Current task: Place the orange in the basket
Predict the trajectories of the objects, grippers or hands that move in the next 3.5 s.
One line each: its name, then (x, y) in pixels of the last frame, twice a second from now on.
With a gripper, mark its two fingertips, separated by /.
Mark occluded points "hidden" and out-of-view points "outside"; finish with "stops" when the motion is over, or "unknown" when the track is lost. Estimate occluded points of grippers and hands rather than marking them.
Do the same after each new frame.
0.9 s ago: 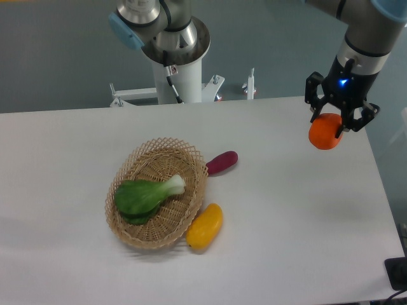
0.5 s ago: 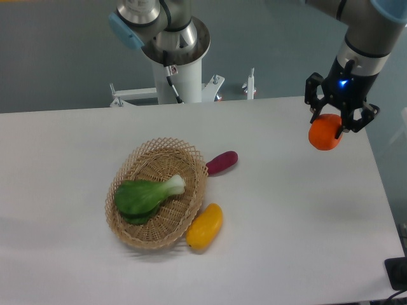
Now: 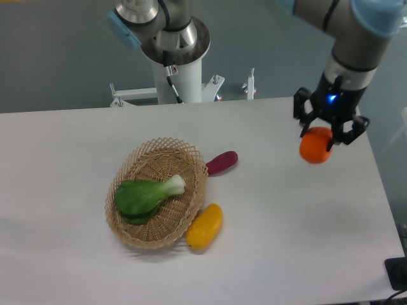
orange fruit: (316, 145) (246, 176) (186, 203) (160, 218) (147, 222) (149, 226) stops
gripper: (331, 141)/(310, 130) (275, 182)/(253, 176) (192, 201)/(171, 195) (163, 226)/(143, 222) (155, 222)/(134, 216) (161, 223)/(129, 216) (172, 228)/(134, 219) (251, 201)/(210, 191)

